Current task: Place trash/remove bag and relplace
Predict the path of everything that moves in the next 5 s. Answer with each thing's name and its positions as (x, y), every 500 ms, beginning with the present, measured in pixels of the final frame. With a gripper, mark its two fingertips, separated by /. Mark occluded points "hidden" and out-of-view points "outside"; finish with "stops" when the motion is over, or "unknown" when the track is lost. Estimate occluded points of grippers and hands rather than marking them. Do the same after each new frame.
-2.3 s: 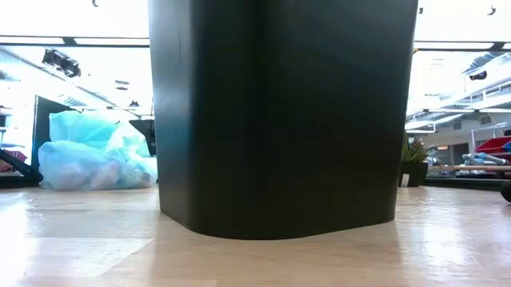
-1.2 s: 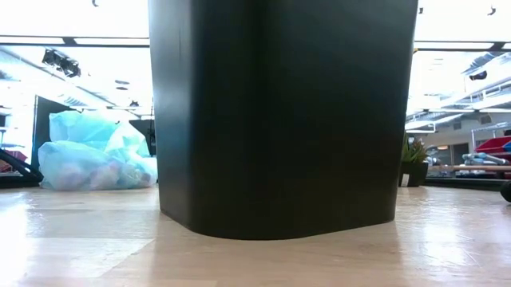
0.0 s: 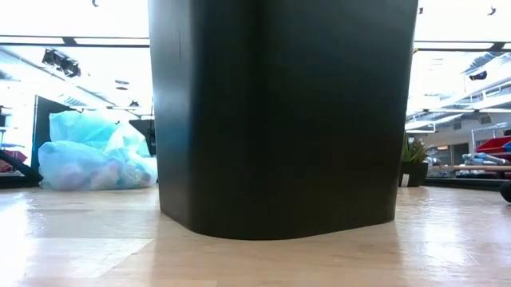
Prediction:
black trash bin: (281, 100) (281, 100) (281, 100) (281, 100) (281, 100) (281, 100) (281, 100) (281, 100) (281, 100) (290, 100) (304, 101)

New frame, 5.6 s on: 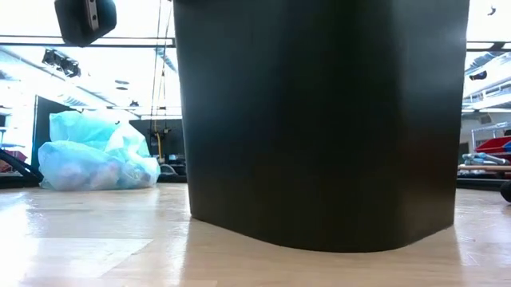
black trash bin: (322, 102) (333, 103) (333, 103) (351, 105) (365, 106) (374, 107) (378, 107) (382, 107) (383, 107) (388, 107) (403, 109)
white trash bag: hidden hidden hidden (182, 10) (188, 8) (196, 5) hidden hidden hidden hidden hidden
left gripper: outside outside outside (209, 14)/(209, 18) (216, 10)/(216, 13) (228, 5)/(228, 9) (241, 12)/(241, 16) (254, 20)/(254, 23) (259, 22)/(259, 26) (266, 22)/(266, 26) outside

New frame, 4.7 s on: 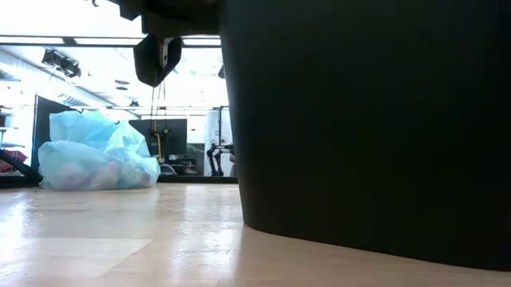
black trash bin: (391, 108) (411, 110) (411, 110) (414, 111) (419, 112) (401, 113) (358, 86) (343, 85) (345, 102) stops
white trash bag: hidden hidden hidden hidden hidden (192, 8) hidden hidden (200, 16) (201, 13) (205, 6)

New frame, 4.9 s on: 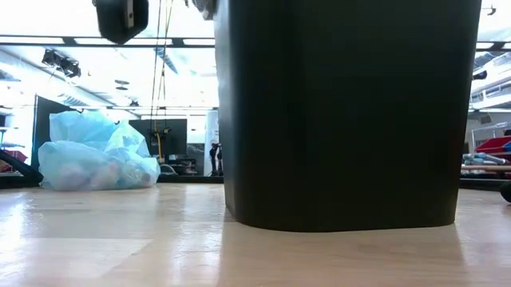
white trash bag: (205, 6) hidden hidden hidden (335, 4) (335, 8) (337, 8) (339, 7) stops
left gripper: outside outside outside outside (200, 2)/(200, 5) (202, 13)/(202, 17) (208, 13)/(208, 17) (216, 4)/(216, 7) outside outside outside

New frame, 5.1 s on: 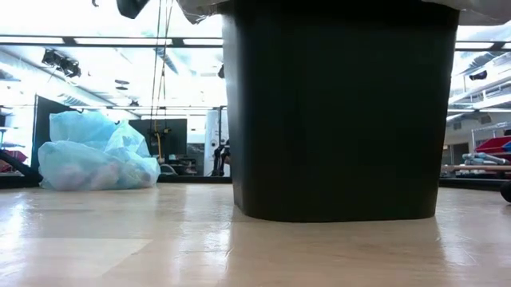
white trash bag: (342, 6) (343, 7) (345, 8) (345, 8) (345, 8) (344, 10) (342, 13) (340, 15) (339, 16) (338, 17) (336, 19)
left gripper: outside outside outside outside outside (223, 34)/(227, 32) (222, 36)/(226, 33) (222, 38)/(226, 36) (221, 41)/(225, 38) (221, 48)/(225, 45) (221, 59)/(226, 56)

